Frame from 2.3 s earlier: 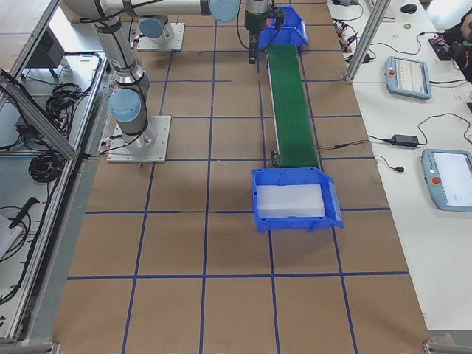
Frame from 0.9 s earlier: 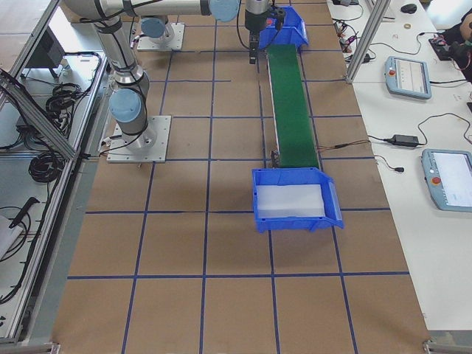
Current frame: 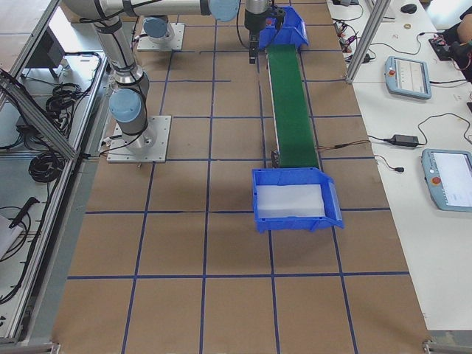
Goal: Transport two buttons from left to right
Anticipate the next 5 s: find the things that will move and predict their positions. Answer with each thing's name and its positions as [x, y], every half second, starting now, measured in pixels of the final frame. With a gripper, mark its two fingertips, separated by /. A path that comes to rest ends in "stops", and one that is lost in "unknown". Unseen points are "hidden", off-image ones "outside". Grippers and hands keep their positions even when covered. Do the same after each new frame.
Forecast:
red push button: hidden hidden hidden hidden hidden hidden hidden [282, 29] [284, 35] [285, 41] [284, 45]
robot's left gripper: outside/[267, 6] [267, 10]/[270, 19] [266, 16]/[270, 25] [266, 20]/[269, 27] [267, 22]/[268, 26] [269, 14]/[270, 18] [271, 7]/[272, 10] [279, 19]/[281, 22] [283, 31]/[285, 34] [283, 34]/[284, 38] [282, 36]/[284, 41]

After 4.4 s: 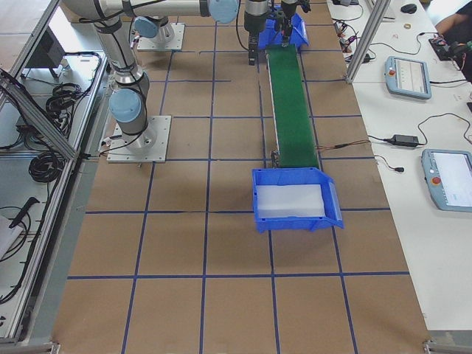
red push button: [285, 41] [285, 44] [284, 47] [284, 47] [285, 48] [285, 50] [285, 51] [286, 52] [286, 54] stops
robot's left gripper: [283, 34]/[284, 38] [283, 36]/[284, 40] [281, 27]/[285, 36] [279, 12]/[284, 20] [278, 7]/[283, 14] [277, 12]/[282, 20] [274, 18]/[279, 26] [275, 20]/[279, 26] [277, 21]/[279, 24] [278, 11]/[280, 15] [279, 6]/[280, 9]

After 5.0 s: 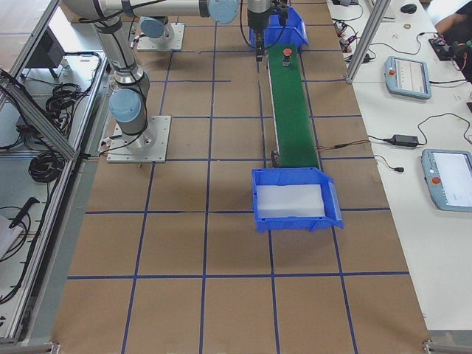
red push button: [287, 58] [287, 59] [288, 60] [288, 62] [288, 63] [288, 65] [288, 67] [288, 68] [289, 70] stops
yellow push button: hidden hidden [284, 38] [284, 40] [284, 42] [284, 44] [284, 45] [284, 47] [284, 49] stops
robot's left gripper: [279, 6]/[280, 9] [283, 20]/[284, 23] [283, 30]/[284, 34] [282, 35]/[283, 39] [280, 35]/[282, 42] [277, 17]/[280, 26] outside/[260, 1] outside outside outside outside
robot's right gripper: [257, 45]/[259, 61] [257, 46]/[259, 61] [257, 46]/[259, 61] [256, 47]/[259, 62] [257, 44]/[259, 60] [257, 45]/[260, 61] [264, 47]/[266, 63] stops

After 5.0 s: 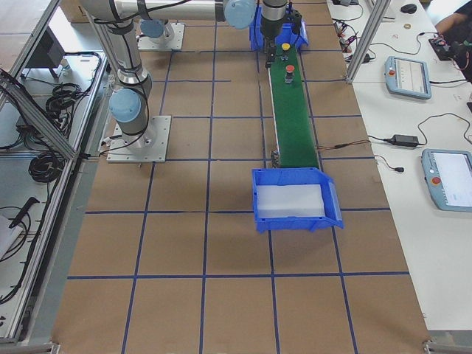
red push button: [289, 74] [289, 76] [290, 78] [290, 80] [291, 82] [291, 84] [291, 85] [291, 87] [291, 89] [292, 91] [292, 93]
yellow push button: [285, 52] [285, 53] [285, 55] [285, 57] [285, 59] [286, 61] [286, 62] [286, 64] [287, 66] stops
robot's right gripper: [265, 50]/[268, 66] [265, 51]/[267, 67] [264, 52]/[266, 68] [264, 53]/[267, 69] [264, 53]/[267, 68] [263, 53]/[267, 69] [263, 53]/[266, 68] [263, 53]/[266, 68] [263, 53]/[267, 69] [264, 54]/[268, 69] [272, 59]/[280, 75]

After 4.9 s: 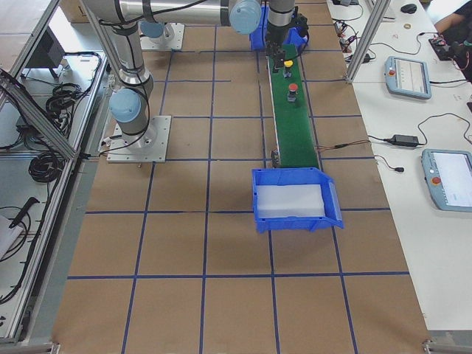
red push button: [292, 93] [293, 95] [293, 97] [294, 99] [294, 102] hidden hidden hidden [295, 112] [295, 114] [296, 117]
robot's right gripper: [269, 56]/[275, 72] [283, 73]/[296, 88] [293, 100]/[312, 111] [289, 118]/[310, 125] [287, 124]/[308, 129] [288, 122]/[309, 124] stops

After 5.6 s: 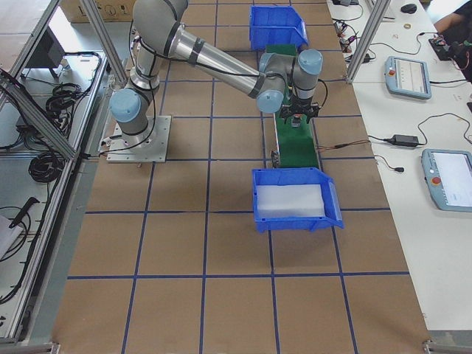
red push button: [296, 119] [297, 122] [297, 125] [300, 125] [303, 125] [304, 138] [302, 166] [299, 195] [296, 208] stops
robot's right gripper: [286, 122]/[307, 122] [290, 125]/[310, 124] [289, 126]/[310, 126] [289, 127]/[308, 127] [295, 129]/[304, 129] [305, 131]/[316, 130] [303, 177]/[314, 176] [295, 205]/[306, 203] [290, 211]/[300, 209] [286, 206]/[310, 202] [296, 174]/[320, 168]

